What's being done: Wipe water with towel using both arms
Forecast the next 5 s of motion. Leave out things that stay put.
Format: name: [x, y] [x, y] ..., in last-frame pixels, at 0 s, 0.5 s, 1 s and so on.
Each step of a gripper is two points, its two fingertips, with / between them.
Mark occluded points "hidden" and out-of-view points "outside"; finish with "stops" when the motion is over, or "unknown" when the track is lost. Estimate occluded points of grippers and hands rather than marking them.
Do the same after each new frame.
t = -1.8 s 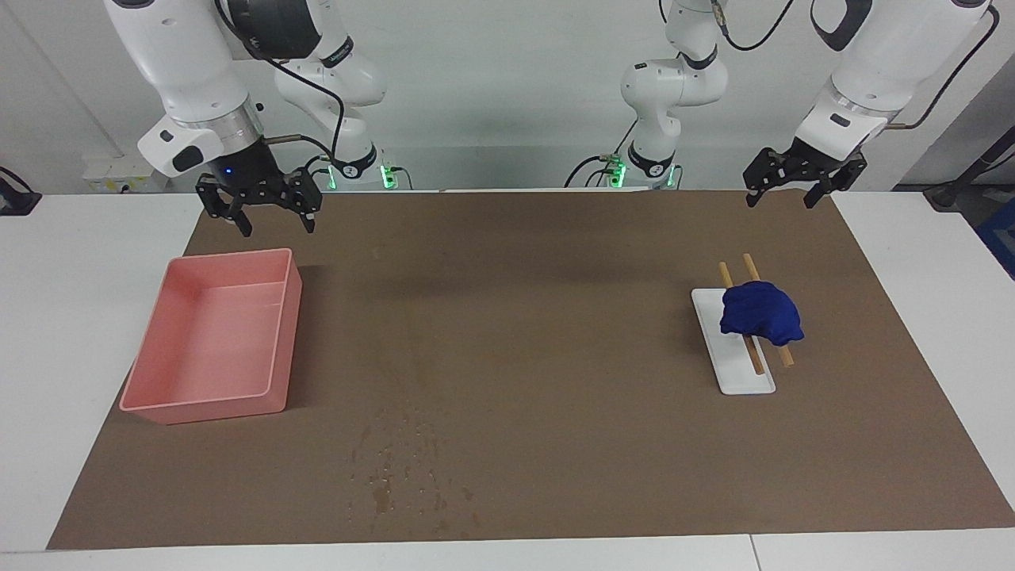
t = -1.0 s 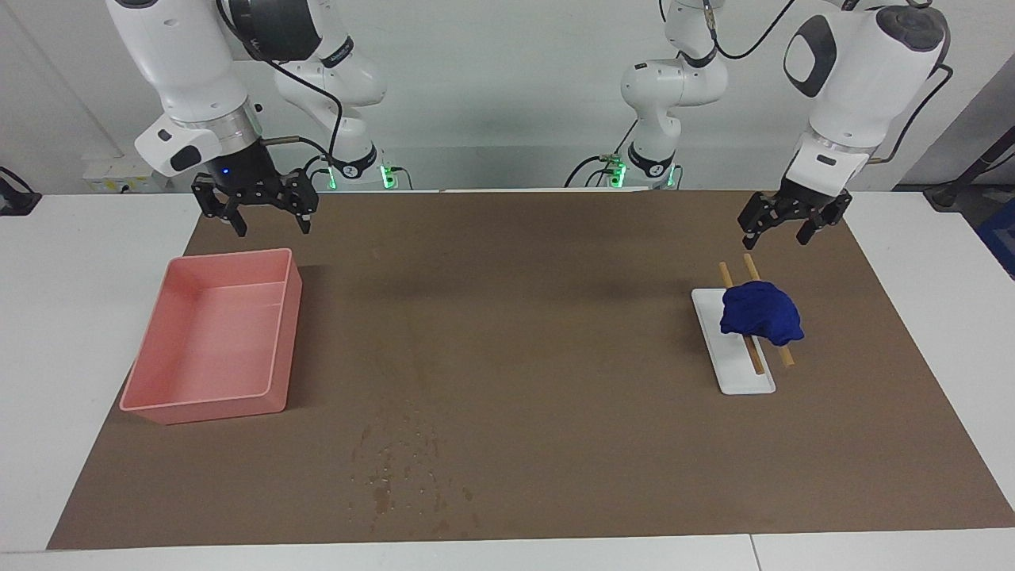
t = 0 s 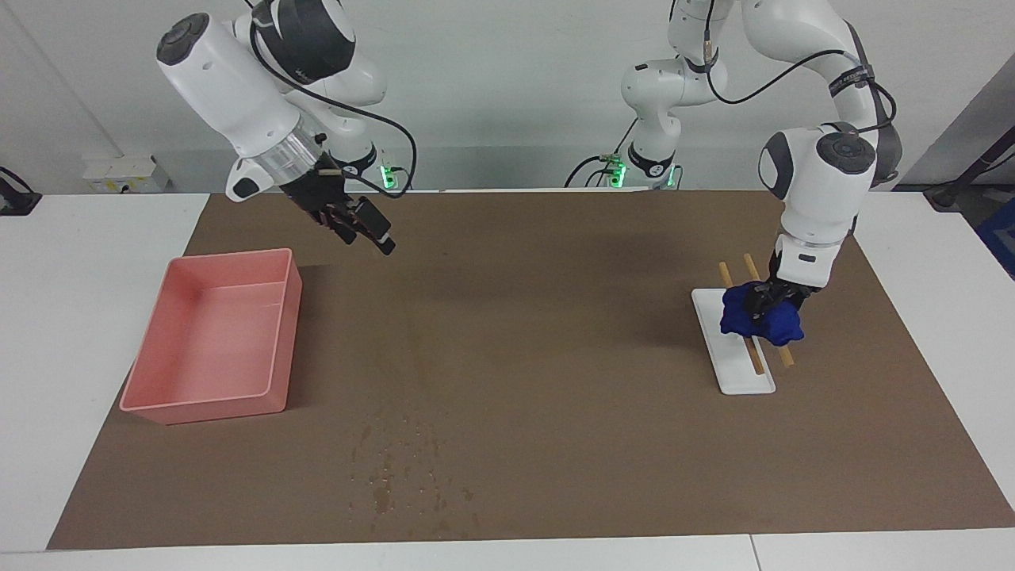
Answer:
blue towel: [761, 314] [762, 307] [750, 301] [674, 290] [594, 269] [558, 255] [549, 253] [546, 256] [543, 261] [515, 277] [452, 305]
robot's left gripper: [759, 322]/[795, 307] [771, 316]/[784, 310] [765, 301]/[771, 295] [690, 291]/[689, 283] [602, 270]/[602, 261] [568, 255]/[569, 246] [549, 255]/[550, 246] [549, 258]/[549, 250] [545, 261]/[546, 238] [609, 286]/[624, 262] [674, 288]/[716, 277]
robot's right gripper: [354, 241]/[389, 250] [424, 271]/[443, 294] [474, 269]/[479, 300] [531, 257]/[531, 287] [542, 258]/[540, 288] [542, 258]/[540, 288] [541, 264]/[539, 290] [542, 278]/[544, 284] [541, 280]/[543, 284] [519, 287]/[524, 290] [453, 306]/[461, 306]

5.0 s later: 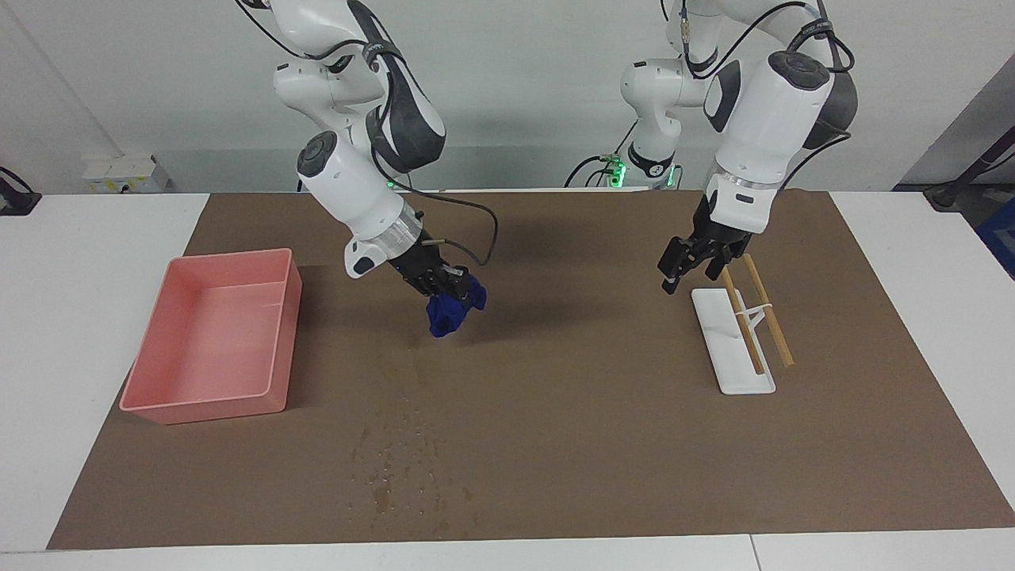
blue towel: [454, 305] [414, 324] [404, 338] [410, 372] [414, 401] [414, 408] [414, 410] [408, 388] [404, 359] [403, 344] [406, 315]
robot's left gripper: [673, 290]/[713, 277] [732, 253]/[782, 251] [741, 211]/[793, 210] stops
robot's right gripper: [457, 305]/[465, 306] [420, 319]/[429, 317] [395, 357]/[404, 355] [409, 400]/[418, 398] [415, 416]/[425, 413] [415, 418]/[425, 415] [418, 419]/[427, 415] [415, 399]/[424, 397] [413, 372]/[413, 372] [412, 357]/[412, 357] [412, 337]/[412, 337]

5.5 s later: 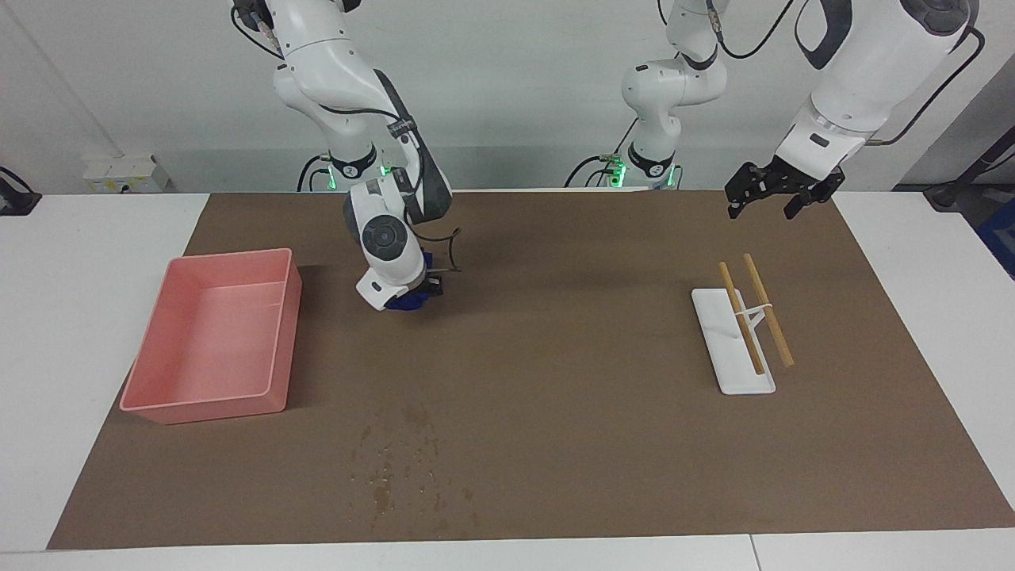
blue towel: [409, 289] [403, 282] [407, 305] [418, 351] [423, 383] [399, 404] [400, 429] [410, 433] [415, 431] [415, 416] [409, 384]
robot's right gripper: [416, 294]/[416, 294] [401, 284]/[401, 284] [406, 324]/[406, 324] [422, 354]/[422, 354] [431, 383]/[431, 383] [395, 405]/[395, 405] [404, 434]/[404, 434] [431, 432]/[431, 432] [426, 427]/[426, 427] [425, 409]/[425, 409] [421, 369]/[421, 369]

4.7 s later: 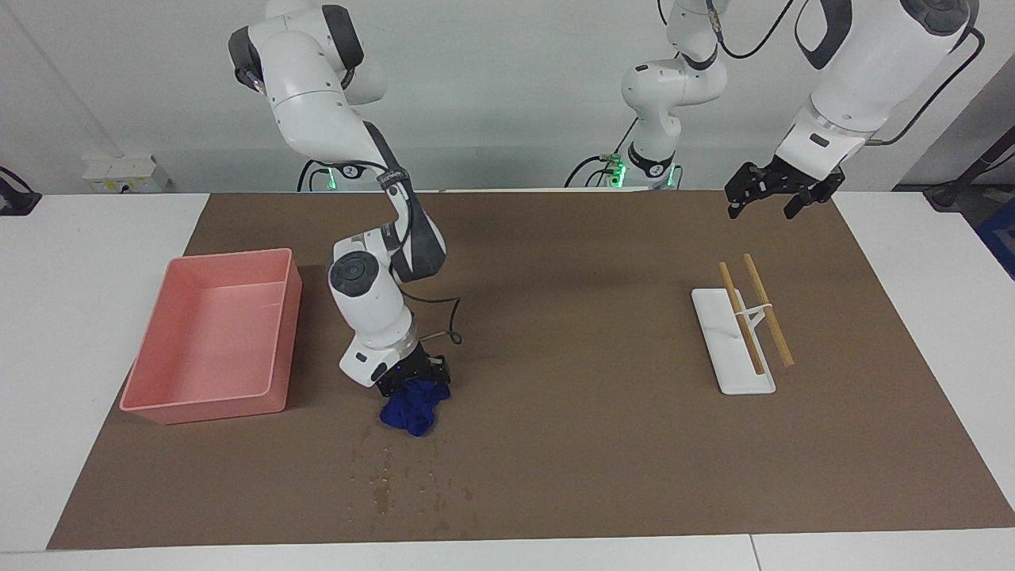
blue towel: [414, 406] [406, 369] [394, 334] [353, 305] [239, 278] [189, 298] [215, 319] [242, 344] stops
robot's right gripper: [423, 394]/[423, 394] [415, 354]/[415, 354] [397, 324]/[397, 324] [357, 291]/[357, 291] [230, 265]/[230, 265] [167, 287]/[167, 287] [212, 318]/[212, 318] [193, 322]/[228, 311] [128, 274]/[196, 258] [153, 227]/[221, 215] [207, 201]/[268, 200]

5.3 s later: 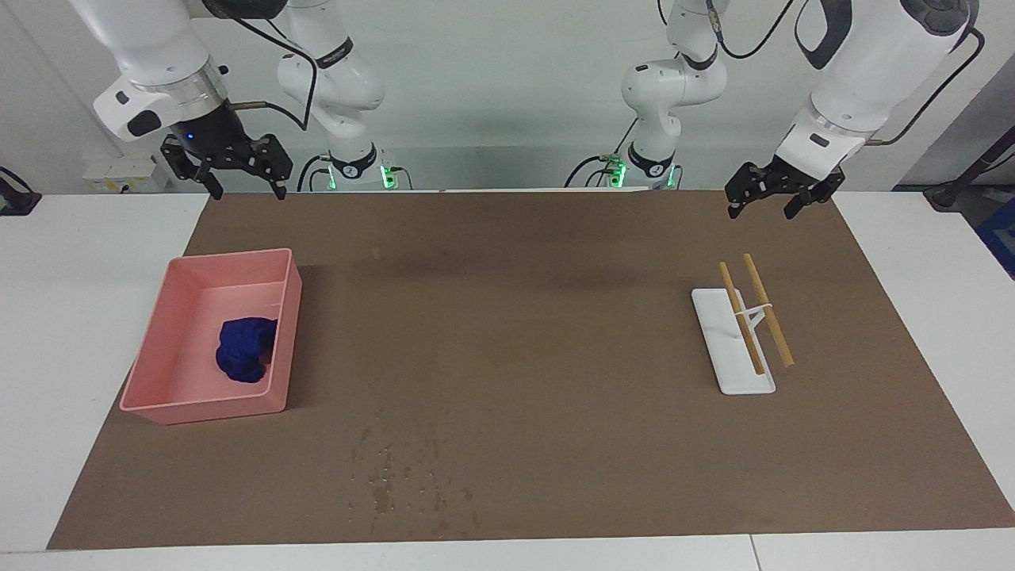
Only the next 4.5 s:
robot's right gripper: [221, 195]/[280, 195] [211, 214]/[271, 215] [224, 230]/[285, 229] [245, 229]/[305, 227] [241, 228]/[300, 226] [235, 229]/[295, 226] [220, 229]/[281, 227] stops

